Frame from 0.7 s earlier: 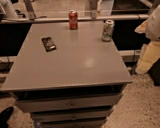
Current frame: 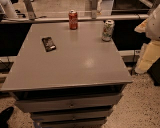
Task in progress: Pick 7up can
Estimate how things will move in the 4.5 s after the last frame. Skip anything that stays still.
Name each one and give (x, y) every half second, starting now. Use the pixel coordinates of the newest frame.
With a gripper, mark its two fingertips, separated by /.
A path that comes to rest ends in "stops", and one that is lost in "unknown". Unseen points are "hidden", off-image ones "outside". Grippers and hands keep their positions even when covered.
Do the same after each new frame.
green and white 7up can: (108, 31) (108, 31) (108, 31) (108, 31) (108, 31) (108, 30) (108, 30) (108, 29) (107, 25) (107, 22)
robot gripper: (140, 72)/(136, 70) (134, 63)/(131, 61) (128, 54)/(126, 52) (121, 45)/(119, 42) (112, 36)/(110, 33) (109, 34)/(109, 31) (106, 33)/(107, 29) (104, 30)/(106, 26) (103, 26)/(105, 22) (103, 24)/(105, 20)

